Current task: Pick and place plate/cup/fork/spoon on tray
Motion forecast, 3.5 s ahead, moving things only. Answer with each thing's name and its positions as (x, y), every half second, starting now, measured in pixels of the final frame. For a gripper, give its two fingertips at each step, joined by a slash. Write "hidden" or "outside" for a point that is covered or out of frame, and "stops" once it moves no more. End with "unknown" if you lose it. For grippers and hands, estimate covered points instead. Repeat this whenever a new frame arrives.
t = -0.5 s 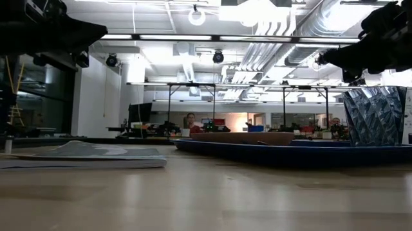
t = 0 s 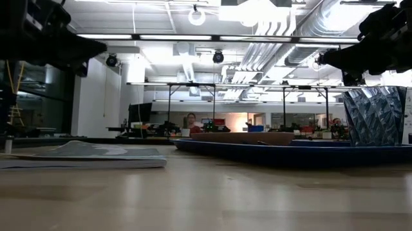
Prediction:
left gripper: (106, 47)/(105, 49) (105, 54)/(104, 55) (104, 60)/(103, 60) stops

